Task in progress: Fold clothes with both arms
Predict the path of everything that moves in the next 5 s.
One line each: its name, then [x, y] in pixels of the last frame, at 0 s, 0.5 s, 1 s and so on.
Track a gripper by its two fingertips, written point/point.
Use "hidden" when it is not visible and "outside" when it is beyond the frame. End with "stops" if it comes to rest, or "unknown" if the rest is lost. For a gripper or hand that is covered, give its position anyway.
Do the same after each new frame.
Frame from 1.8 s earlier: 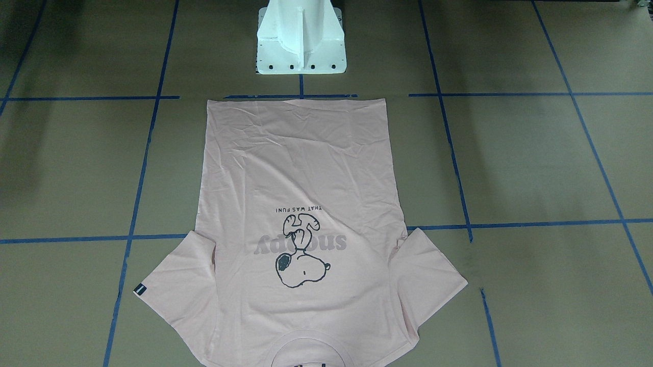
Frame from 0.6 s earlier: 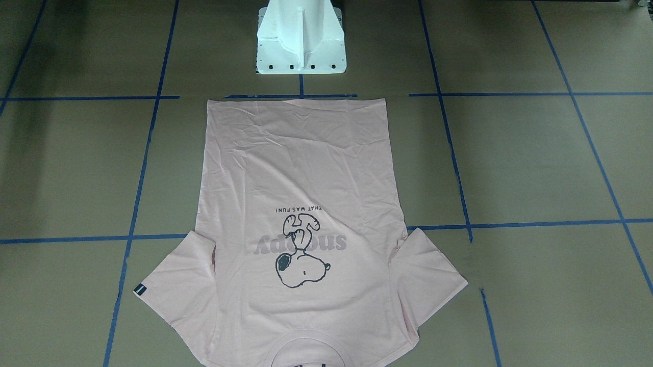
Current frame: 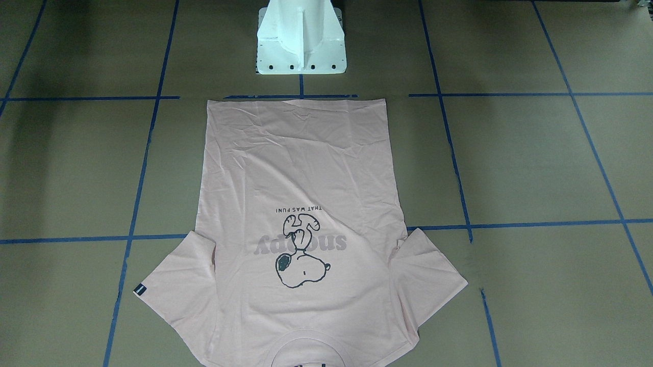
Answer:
robot's left gripper: outside [648, 182]/[599, 159] [601, 186]/[569, 172] [591, 186]/[559, 171] [592, 185]/[557, 169] [593, 185]/[557, 168] [592, 183]/[556, 167] [592, 183]/[556, 166] [592, 184]/[556, 166] [597, 184]/[553, 164] [591, 186]/[549, 165]
robot's right gripper: outside outside [95, 279]/[63, 279] [132, 293]/[108, 292] [145, 291]/[126, 291] [148, 293]/[130, 293] [148, 295]/[129, 295] [142, 296]/[139, 296] [165, 298]/[163, 298] [234, 279]/[233, 279] [249, 279]/[231, 277]

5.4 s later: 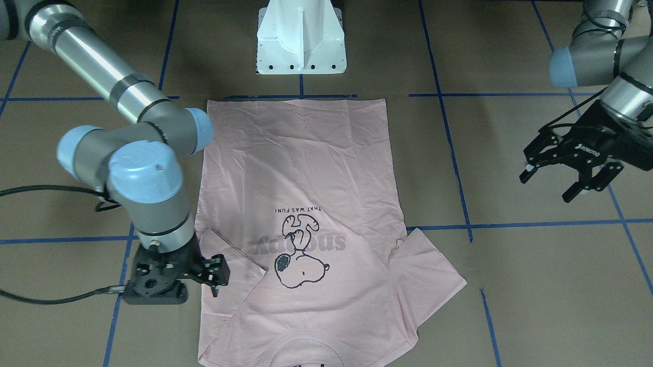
robot's left gripper: [562, 200]/[522, 182] [501, 238]/[470, 232] [478, 269]/[455, 267] [476, 282]/[457, 281] [473, 284]/[456, 283] [465, 282]/[454, 281] [452, 280]/[452, 280] [419, 276]/[419, 276] [384, 268]/[379, 268] [398, 247]/[358, 244] [397, 190]/[358, 182]
robot's right gripper: [216, 293]/[170, 293] [75, 297]/[20, 310] [33, 284]/outside [31, 283]/outside [31, 282]/outside [31, 282]/outside [30, 282]/outside [30, 280]/outside [30, 280]/outside [58, 265]/[7, 277] [141, 184]/[100, 188]

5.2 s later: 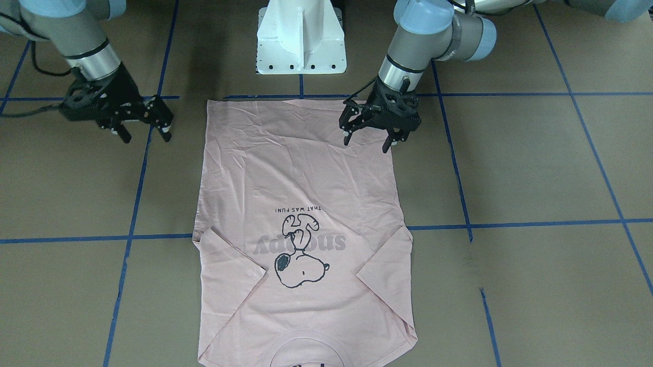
robot's left gripper: [382, 151]/[347, 144] [388, 110]/[357, 105] [390, 103]/[371, 103] [388, 103]/[375, 104] [381, 104]/[380, 104] stops
robot's right gripper: [169, 140]/[132, 142] [207, 101]/[175, 101] [210, 98]/[178, 98] [209, 98]/[178, 98] [209, 98]/[178, 98] [208, 101]/[178, 100] [207, 105]/[187, 100] [216, 112]/[199, 106] [220, 109]/[204, 103] [215, 105]/[212, 104] [211, 99]/[210, 99]

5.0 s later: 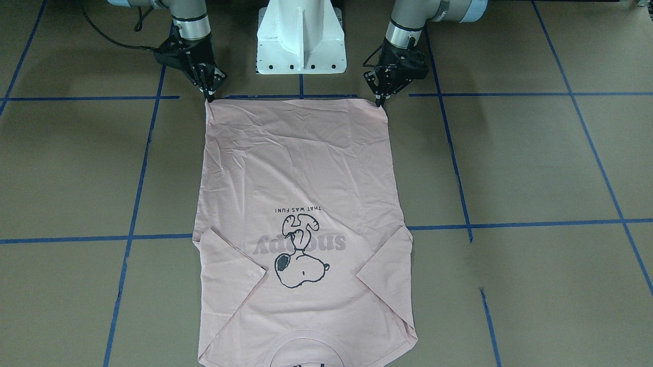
pink Snoopy T-shirt: [302, 242] [299, 194] [297, 151] [299, 184] [300, 213] stops
robot's left gripper: [379, 106]/[378, 106] [383, 50]/[383, 50] [390, 23]/[389, 23] [402, 108]/[402, 108] [409, 180]/[408, 180] [407, 226]/[407, 226] [412, 241]/[411, 241] [424, 235]/[405, 232] [438, 199]/[402, 191] [410, 162]/[396, 160] [401, 155]/[388, 154]
robot's right gripper: [211, 101]/[210, 100] [197, 50]/[197, 49] [190, 19]/[190, 19] [185, 73]/[185, 73] [191, 163]/[190, 163] [198, 233]/[197, 232] [194, 256]/[193, 256] [198, 259]/[179, 255] [191, 255]/[150, 255] [185, 255]/[144, 255] [183, 256]/[142, 256]

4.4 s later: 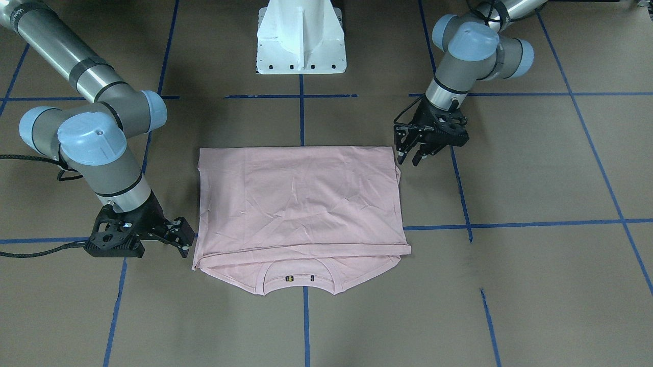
pink Snoopy T-shirt: [300, 215] [300, 215] [300, 215] [305, 217] [314, 221] [323, 224] [338, 237] [359, 257] [382, 273] stops
robot's left gripper: [417, 165]/[396, 162] [401, 155]/[389, 154] [397, 153]/[385, 151] [393, 150]/[383, 149] [387, 149]/[386, 149] [403, 162]/[403, 162] [456, 225]/[456, 225] [479, 304]/[479, 304] [504, 318]/[503, 318] [516, 316]/[485, 310] [524, 311]/[479, 301]
robot's right gripper: [185, 255]/[145, 255] [183, 256]/[142, 256] [181, 256]/[141, 256] [178, 257]/[138, 256] [178, 257]/[137, 256] [178, 257]/[137, 256] [178, 258]/[138, 257] [178, 258]/[138, 257] [202, 257]/[162, 255] [266, 259]/[236, 253] [298, 251]/[274, 246]

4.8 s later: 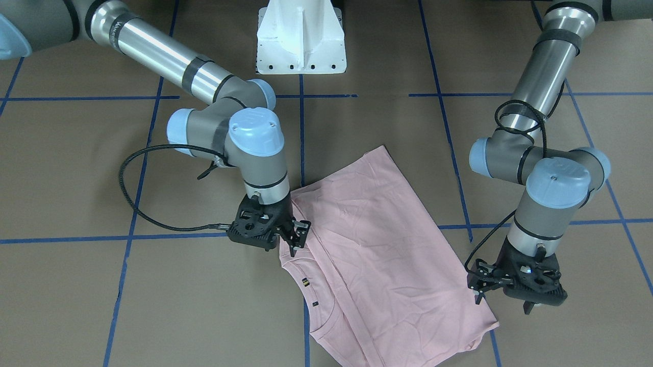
pink Snoopy T-shirt: [383, 273] [383, 273] [383, 273] [381, 272] [376, 269] [353, 254] [331, 238] [317, 228] stops
robot's left gripper: [524, 311]/[479, 302] [524, 310]/[478, 301] [523, 310]/[478, 300] [523, 309]/[478, 300] [520, 307]/[475, 297] [516, 304]/[471, 294] [509, 300]/[465, 289] [499, 294]/[456, 283] stops
robot's right gripper: [293, 254]/[269, 249] [299, 247]/[275, 243] [296, 244]/[276, 241] [288, 242]/[283, 241] [280, 234]/[279, 234] [262, 194]/[261, 193] [255, 163]/[253, 162] [272, 148]/[246, 147] [279, 138]/[255, 139] [274, 138]/[265, 138] [265, 139]/[265, 139]

